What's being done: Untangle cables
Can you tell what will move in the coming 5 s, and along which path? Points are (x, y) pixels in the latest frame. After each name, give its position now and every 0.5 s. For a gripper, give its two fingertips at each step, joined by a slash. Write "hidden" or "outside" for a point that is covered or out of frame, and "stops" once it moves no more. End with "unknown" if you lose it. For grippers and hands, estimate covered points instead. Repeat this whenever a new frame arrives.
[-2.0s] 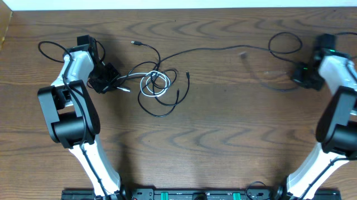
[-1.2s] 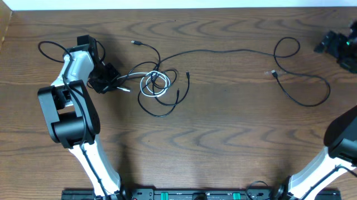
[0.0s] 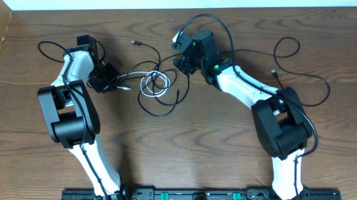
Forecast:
long black cable: (241, 71) (241, 71) (241, 71) (241, 71) (240, 70) (240, 70) (240, 71) (241, 74) (240, 79) stops
robot's right gripper: (175, 59)/(188, 43) (171, 47)/(183, 32) (168, 44)/(186, 30) (181, 54)/(183, 53) (194, 62)/(196, 62) (189, 46)/(189, 46) (181, 49)/(181, 49) (191, 65)/(192, 64) (192, 80)/(194, 79) (186, 79)/(192, 76) (172, 79)/(175, 71)

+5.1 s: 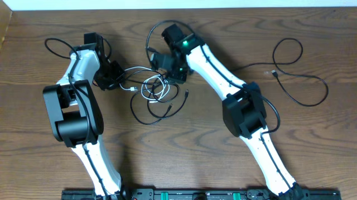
long black cable: (240, 77) (240, 77) (240, 79) (248, 76) (255, 73) (261, 73) (266, 73) (271, 74) (273, 72) (273, 68) (273, 68)
short black cable: (149, 87) (149, 87) (149, 87) (152, 82) (154, 78) (155, 76) (155, 76) (155, 75) stops
white cable: (151, 85) (151, 85) (151, 85) (154, 82) (157, 79) (158, 77) stops
robot's right gripper: (171, 82)/(174, 71) (174, 76)/(174, 74) (179, 74)/(179, 74) (209, 58)/(209, 58) (259, 61)/(259, 61) (305, 65)/(305, 65) (337, 74)/(337, 74) (335, 81)/(353, 89) (308, 53)/(330, 61) (251, 39)/(274, 37) (213, 48)/(231, 32)

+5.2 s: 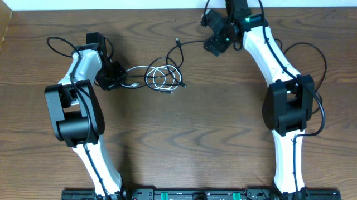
long black cable: (273, 68) (273, 68) (273, 69) (274, 68) (284, 69) (296, 78) (302, 83) (302, 83) (304, 82) (311, 76) (310, 58)
robot's right gripper: (204, 46)/(217, 31) (184, 50)/(194, 31) (190, 48)/(191, 44) (197, 45)/(197, 45) (219, 30)/(219, 30) (290, 48)/(290, 48) (313, 62)/(342, 71) (301, 82)/(330, 91) (294, 92)/(318, 92) (316, 81)/(316, 81) (305, 63)/(305, 63)

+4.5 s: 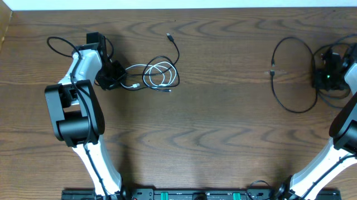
long black cable: (311, 76) (310, 58) (308, 47) stops
short black cable: (153, 72) (153, 72) (153, 72) (153, 71) (154, 69) (155, 69) (154, 71) (153, 74) (152, 75) (150, 74) (145, 70)
white cable: (156, 74) (156, 74) (155, 74) (155, 74) (155, 74) (155, 75) (153, 76) (151, 78) (150, 78) (152, 80) (156, 85)
robot's left gripper: (122, 85)/(125, 83) (122, 84)/(124, 83) (121, 84)/(124, 82) (122, 85)/(124, 83) (127, 84)/(128, 83) (125, 73)/(126, 73) (124, 77)/(132, 72) (124, 77)/(132, 72) (124, 77)/(132, 72) (124, 77)/(132, 72) (119, 79)/(128, 73)
robot's right gripper: (316, 81)/(316, 81) (305, 63)/(305, 63) (291, 53)/(307, 54) (290, 38)/(314, 40) (236, 56)/(254, 57) (195, 69)/(216, 65) (155, 91)/(174, 79) (148, 104)/(163, 88) (150, 109)/(159, 93) (155, 100)/(155, 100) (154, 71)/(154, 71)

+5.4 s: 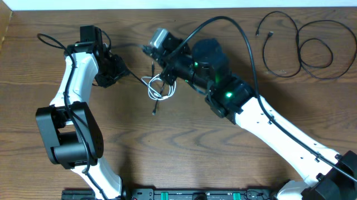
short black cable: (141, 68) (141, 56) (142, 46) (147, 40) (149, 40) (150, 40) (151, 40) (156, 41) (163, 44) (194, 61) (205, 72)
white cable: (160, 88) (162, 82) (162, 82) (167, 73) (168, 75) (169, 75) (171, 77) (164, 79) (149, 80) (137, 82) (113, 91)
robot's left gripper: (117, 80)/(129, 73) (117, 80)/(129, 73) (117, 80)/(129, 73) (132, 74)/(144, 70) (139, 82)/(148, 69) (150, 75)/(157, 60) (155, 79)/(164, 63) (162, 77)/(165, 73) (134, 85)/(135, 84) (112, 91)/(113, 90) (91, 106)/(92, 103)
robot's right gripper: (146, 47)/(146, 47) (155, 3)/(155, 3) outside outside outside outside outside outside outside (231, 19)/(231, 19) (241, 46)/(241, 46)

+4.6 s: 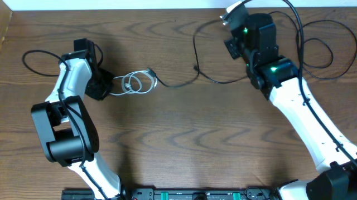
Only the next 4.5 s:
short black cable: (201, 66) (206, 73) (195, 61) (238, 63) (281, 65) (302, 65) (306, 64) stops
white cable: (134, 83) (108, 93) (112, 91) (112, 90) (113, 90) (127, 84) (155, 73) (171, 78) (182, 83) (172, 78)
robot's left gripper: (109, 94)/(110, 93) (90, 106)/(91, 103) (100, 101)/(101, 98) (100, 101)/(101, 98) (100, 101)/(101, 98) (117, 81)/(117, 80) (148, 63)/(148, 63) (159, 64)/(159, 63) (174, 68)/(174, 67) (169, 72)/(171, 67)
robot's right gripper: (238, 28)/(238, 28) (232, 50)/(232, 50) (220, 24)/(220, 24) outside (316, 39)/(328, 39) (265, 46)/(289, 47) (223, 60)/(240, 59) (169, 79)/(184, 68) (167, 80)/(171, 77) (163, 62)/(163, 62)

